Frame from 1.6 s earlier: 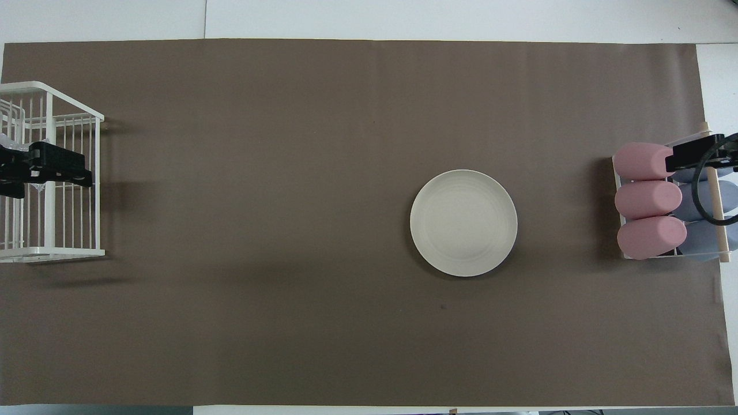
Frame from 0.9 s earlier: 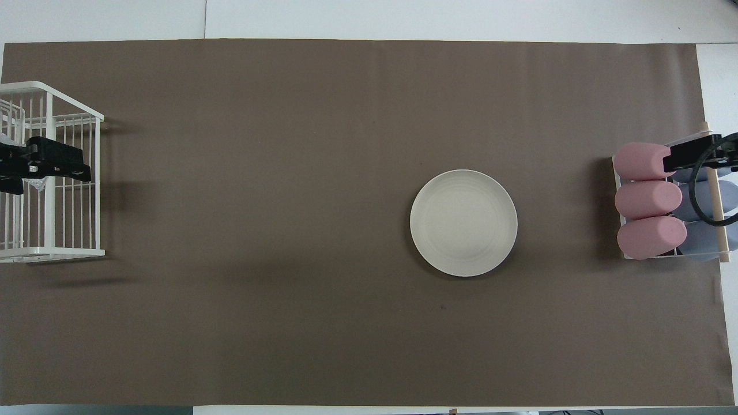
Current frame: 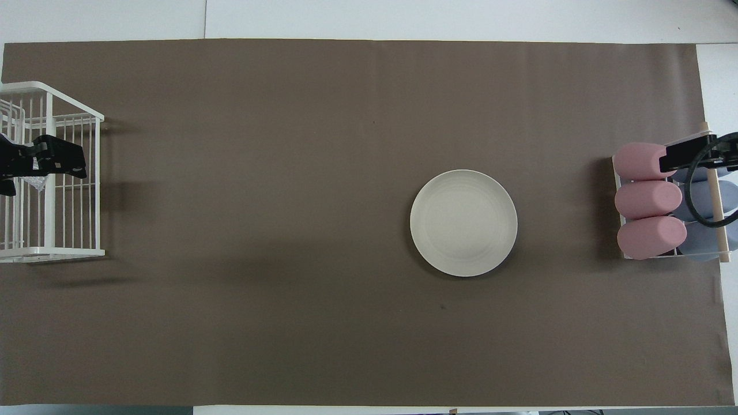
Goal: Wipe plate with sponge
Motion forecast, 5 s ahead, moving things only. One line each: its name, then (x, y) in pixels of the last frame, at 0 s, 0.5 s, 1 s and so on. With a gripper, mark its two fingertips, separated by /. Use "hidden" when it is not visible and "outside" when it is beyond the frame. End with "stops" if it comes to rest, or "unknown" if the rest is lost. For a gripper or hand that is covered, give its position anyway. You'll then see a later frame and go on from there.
silver mesh sponge: (33, 174) hidden hidden hidden hidden hidden hidden (51, 168) (153, 173) (242, 180) (293, 202)
robot's left gripper: (76, 171)/(9, 188) (62, 162)/outside (73, 152)/(8, 150) (68, 158)/(5, 154) (54, 158)/(12, 156) (35, 156)/(32, 156) (15, 142)/(12, 142) (58, 150)/(55, 150) (141, 157)/(139, 158) (224, 165)/(223, 167) (274, 190)/(274, 191)
robot's right gripper: (729, 162)/(665, 164) (728, 163)/(665, 164) (725, 168)/(662, 165) (723, 175)/(660, 162) (640, 188)/(584, 157) (589, 201)/(547, 153) (522, 220)/(498, 162) (486, 229)/(470, 168) (483, 235)/(468, 175) (478, 248)/(461, 190) (437, 232)/(418, 177)

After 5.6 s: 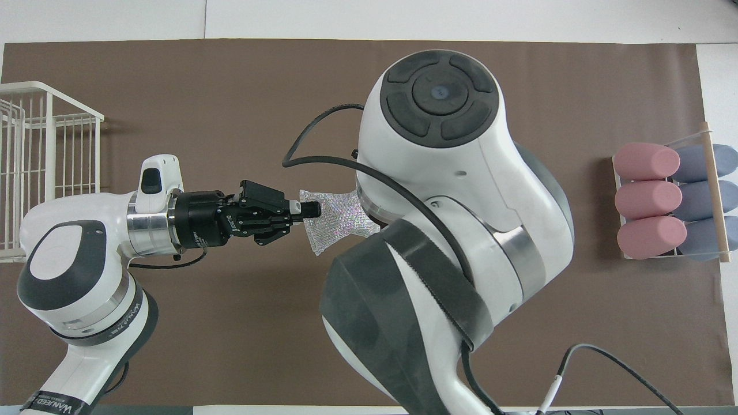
silver mesh sponge: (339, 219) (339, 219) (339, 219) (338, 219) (337, 219) (339, 212) (373, 208) (418, 220) (437, 236) (462, 236) (459, 237)
robot's left gripper: (317, 208)/(317, 209) (317, 207)/(318, 209) (318, 207)/(318, 209) (318, 208)/(318, 209) (318, 208)/(319, 210) (325, 206)/(326, 219) (313, 195)/(317, 226) (265, 187)/(259, 218) (198, 184)/(170, 210) (116, 196)/(58, 210) (92, 189)/(24, 196)
robot's right gripper: (391, 246)/(375, 189) (366, 242)/(351, 184) (356, 243)/(342, 185) (353, 237)/(342, 186) (350, 224)/(345, 203) (349, 210)/(348, 203) (377, 202)/(375, 196) (434, 212)/(432, 207) (446, 233)/(444, 228) (461, 232)/(459, 228) (487, 224)/(484, 220)

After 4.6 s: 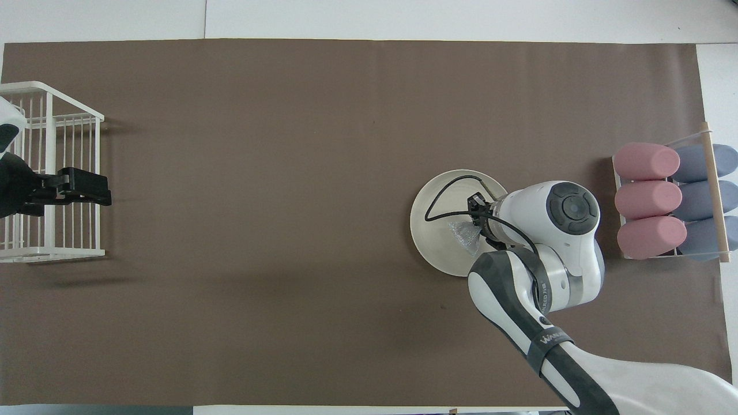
silver mesh sponge: (470, 234) (454, 238) (441, 242) (457, 237) (477, 228) (451, 236) (433, 241) (420, 230) (394, 224) (372, 219) (370, 214)
robot's left gripper: (104, 198)/(41, 209) (95, 187)/(28, 194) (103, 190)/(38, 197) (112, 211)/(49, 218) (120, 225)/(60, 233) (121, 212)/(60, 219) (119, 205)/(59, 213) (146, 207)/(92, 216) (210, 208)/(176, 226) (272, 223)/(257, 235) (326, 223)/(320, 230)
robot's right gripper: (474, 228)/(472, 224) (484, 224)/(481, 220) (442, 240)/(439, 236) (463, 228)/(460, 224) (488, 219)/(485, 215) (454, 227)/(452, 223) (440, 232)/(438, 228) (435, 222)/(433, 217) (402, 222)/(401, 216) (381, 217)/(380, 211) (385, 210)/(384, 204)

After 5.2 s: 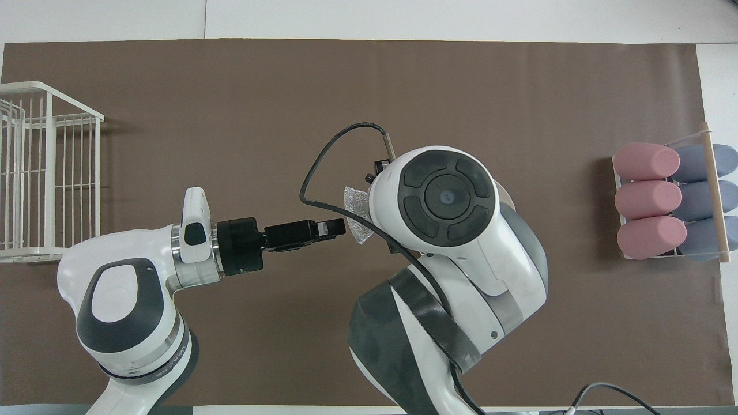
silver mesh sponge: (370, 214) (370, 214) (370, 215) (369, 216) (368, 215) (340, 195) (280, 193) (205, 195) (158, 196) hidden hidden
robot's left gripper: (341, 223)/(332, 229) (365, 210)/(354, 215) (368, 217)/(365, 217) (367, 217)/(366, 217) (363, 216)/(363, 216) (333, 201)/(332, 201) (275, 190)/(272, 191) (200, 204)/(197, 204) (116, 199)/(112, 199) (39, 174)/(34, 173) (5, 170)/(0, 169)
robot's right gripper: (385, 210)/(384, 204) (385, 210)/(384, 203) (385, 210)/(384, 203) (385, 210)/(383, 204) (396, 221)/(388, 178) (476, 197)/(450, 146) (615, 184)/(563, 148) (703, 184)/(639, 172) (709, 181)/(646, 179) (709, 163)/(646, 167) (719, 169)/(657, 171)

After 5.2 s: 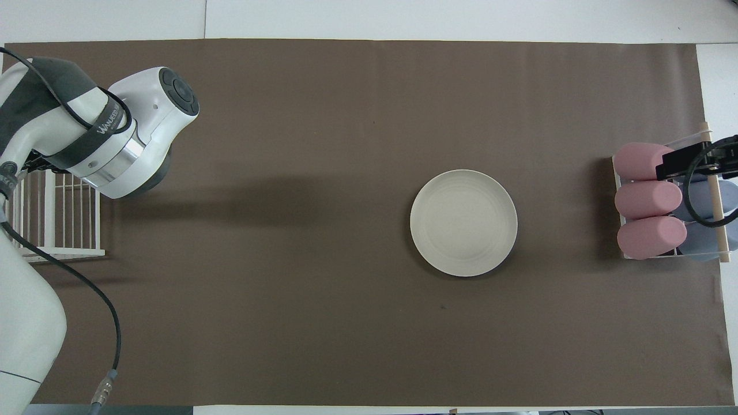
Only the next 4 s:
robot's left gripper: (18, 168)/(14, 167) (20, 167)/(16, 167) (31, 168)/(27, 168) (53, 168)/(14, 163) (84, 171)/(26, 166) (96, 156)/(29, 167) (71, 155)/(0, 176) (86, 195)/(19, 210) (104, 186)/(42, 201)

